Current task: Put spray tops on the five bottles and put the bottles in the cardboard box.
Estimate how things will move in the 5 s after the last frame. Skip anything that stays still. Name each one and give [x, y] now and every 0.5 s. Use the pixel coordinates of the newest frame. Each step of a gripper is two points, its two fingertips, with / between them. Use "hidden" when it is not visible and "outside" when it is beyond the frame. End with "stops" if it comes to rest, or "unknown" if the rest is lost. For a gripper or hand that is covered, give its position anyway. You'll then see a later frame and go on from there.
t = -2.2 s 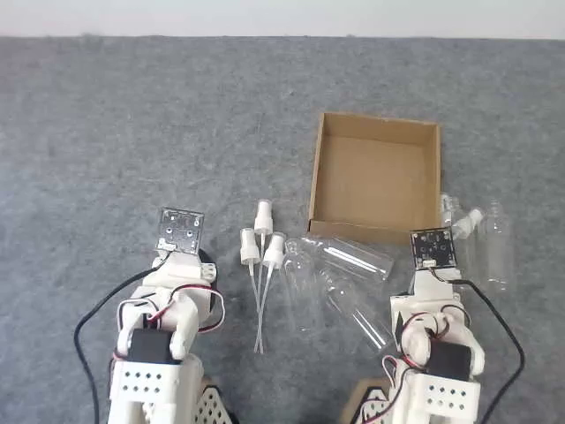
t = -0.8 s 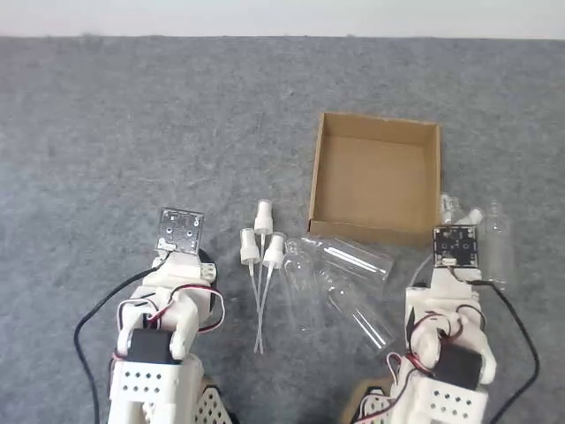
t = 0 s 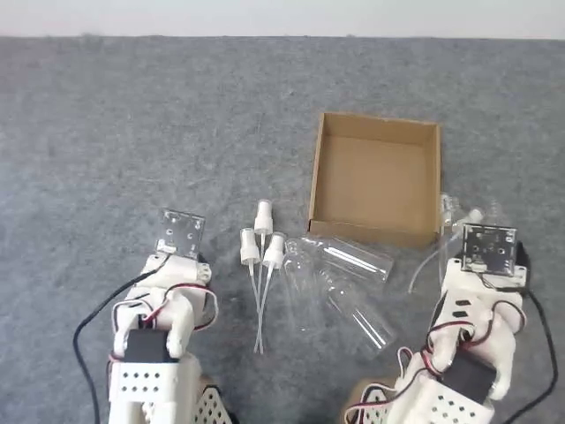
clear plastic bottle: [457, 238] [457, 238] [457, 238] hidden hidden hidden [477, 193] hidden hidden [477, 178] [477, 178]
white spray top with tube: [252, 265] [252, 265] [252, 265] [252, 265] [252, 265] [252, 265] [252, 265] [252, 265] [252, 265] [252, 265] [240, 266]
white spray top with tube: [456, 237] [456, 237] [454, 237] [459, 240] [463, 242] [464, 242] [466, 243] [469, 245] [472, 244] stops
left gripper: [190, 253]/[198, 254] [188, 254]/[196, 255] [187, 254]/[195, 256] [187, 254]/[195, 256] [187, 254]/[195, 256] [187, 254]/[195, 256] [187, 254]/[195, 256] [184, 253]/[194, 256] [179, 247]/[198, 252] [222, 240]/[246, 245] [226, 238]/[249, 244]
right gripper: [472, 243]/[520, 242] [469, 224]/[516, 227] [454, 223]/[495, 226] [459, 233]/[495, 239] [469, 221]/[503, 230] [468, 195]/[503, 204] [465, 175]/[501, 184] [453, 176]/[492, 185] [459, 173]/[496, 181] [491, 187]/[524, 200] [500, 206]/[532, 218]

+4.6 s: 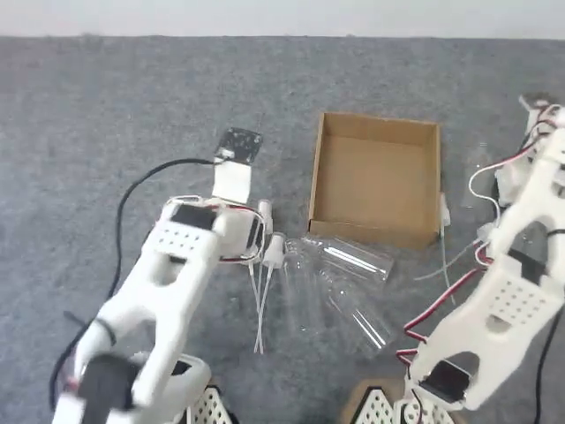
white spray top with tube: [252, 265] [237, 266] [223, 267] [211, 266] [207, 264] [207, 264] [207, 264] [207, 264] [194, 223] [178, 172] [162, 121]
left gripper: [230, 238]/[256, 244] [225, 238]/[248, 244] [220, 238]/[239, 244] [211, 237]/[228, 242] [206, 236]/[223, 240] [206, 236]/[223, 240] [206, 236]/[223, 240] [206, 236]/[223, 240] [185, 193]/[207, 194] [159, 139]/[186, 135] [133, 85]/[165, 77]
right gripper: [498, 190]/[530, 203] [500, 210]/[533, 222] [502, 230]/[536, 241] [501, 233]/[535, 244] [496, 228]/[531, 238] [500, 234]/[533, 243] [510, 245]/[540, 256] [519, 256]/[548, 268] [448, 243]/[476, 246] [356, 224]/[386, 215] [265, 205]/[295, 184]

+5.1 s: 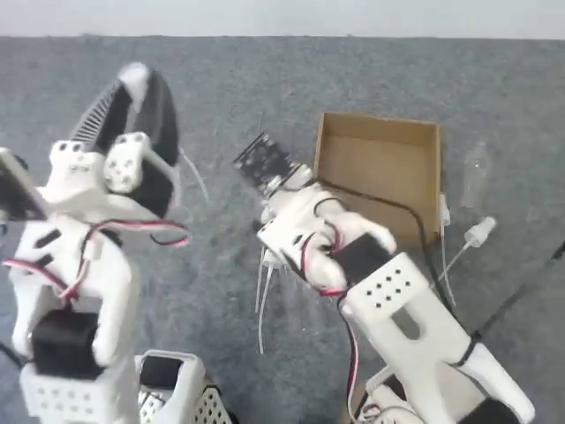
clear plastic bottle: hidden hidden hidden [253, 215] [258, 224] [260, 226] [261, 226] [261, 226] [261, 228] [268, 212] [265, 165]
white spray top with tube: [154, 112] [120, 114] [165, 137] [211, 157] [229, 183] [237, 190] [246, 192] [247, 192] [245, 196] [254, 177] [252, 122]
left gripper: [121, 79]/[154, 70] [79, 87]/[104, 72] [132, 106]/[155, 92] [185, 129]/[210, 121] [204, 156]/[242, 151] [177, 144]/[210, 142] [187, 144]/[216, 144] [200, 135]/[230, 137] [204, 135]/[234, 137] [185, 155]/[227, 158] [205, 186]/[252, 195]
right gripper: [255, 218]/[286, 194] [220, 234]/[252, 203] [218, 231]/[252, 201] [222, 222]/[252, 186] [230, 228]/[260, 190] [230, 222]/[262, 191] [231, 218]/[263, 190] [231, 218]/[263, 190] [231, 223]/[263, 193] [238, 203]/[274, 175] [235, 152]/[274, 130]

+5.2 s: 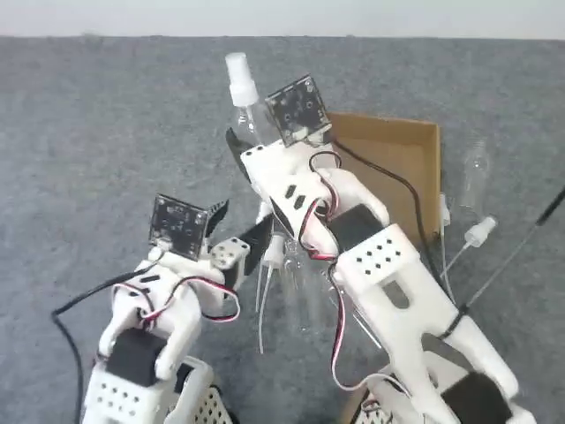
clear plastic bottle: [260, 140] [276, 162] [282, 176] [300, 170] [347, 130] [349, 132] [351, 135] [351, 139] [350, 143] hidden hidden
white spray top with tube: [246, 95] [265, 117] [274, 129] [297, 125] [352, 92] [355, 95] [358, 99] [358, 105] [357, 112] hidden hidden
left gripper: [228, 200]/[273, 213] [239, 199]/[280, 220] [243, 201]/[283, 227] [240, 200]/[281, 224] [238, 200]/[275, 212] [239, 199]/[264, 208] [240, 199]/[253, 203] [240, 199]/[246, 201] stops
right gripper: [230, 128]/[268, 110] [245, 152]/[284, 133] [251, 160]/[293, 140] [270, 149]/[315, 131] [324, 107]/[366, 103] [328, 110]/[367, 108] [331, 113]/[368, 114] [333, 117]/[369, 118] [329, 116]/[374, 115] [327, 99]/[384, 96] [358, 105]/[417, 104]

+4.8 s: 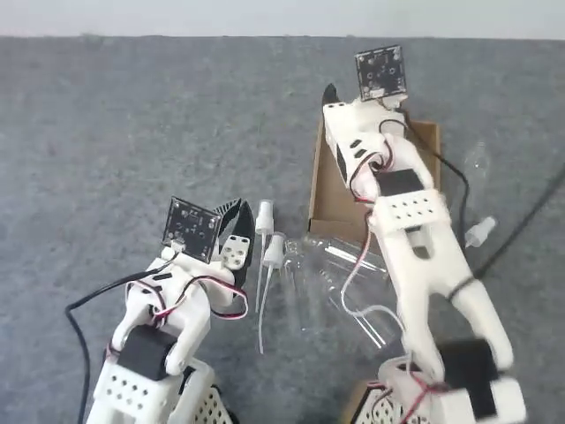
clear plastic bottle: [477, 178] hidden hidden [477, 178] hidden [463, 150] [354, 155] [251, 183] [233, 204] [235, 212] [237, 221]
left gripper: [240, 199]/[246, 201] [235, 197]/[241, 199] [224, 192]/[230, 193] [224, 192]/[230, 193] [224, 192]/[230, 193] [208, 190]/[215, 191] [143, 181]/[150, 180] [95, 180]/[103, 179] [109, 187]/[118, 186] [143, 192]/[154, 191] [177, 197]/[189, 197]
right gripper: [330, 84]/[391, 82] [401, 136]/[457, 136] [463, 178]/[510, 184] [463, 166]/[501, 173] [457, 175]/[490, 181] [450, 151]/[483, 156] [337, 155]/[371, 149] [235, 190]/[267, 176] [250, 202]/[282, 189] [307, 193]/[342, 184] [364, 185]/[403, 179]

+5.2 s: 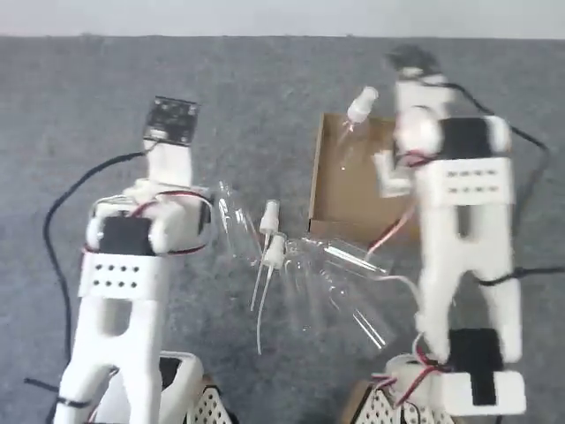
clear plastic bottle: [238, 224] [238, 224] [238, 224] [238, 224] [238, 224] [239, 224] [257, 218] [298, 202] [339, 186] [364, 177] hidden
left gripper: [191, 199]/[203, 200] [210, 211]/[224, 214] [213, 213]/[230, 216] [177, 207]/[195, 207] [97, 220]/[115, 216] [76, 245]/[93, 239] [95, 246]/[112, 241] [132, 238]/[149, 236] [170, 231]/[187, 232] [198, 228]/[215, 231] [213, 233]/[230, 237]
right gripper: [387, 181]/[427, 177] [463, 210]/[500, 217] [470, 224]/[503, 233] [430, 205]/[465, 208] [279, 208]/[315, 193] [221, 230]/[254, 210] [240, 228]/[271, 211] [280, 211]/[314, 196] [321, 194]/[358, 181] [388, 198]/[425, 191] [496, 233]/[527, 241]

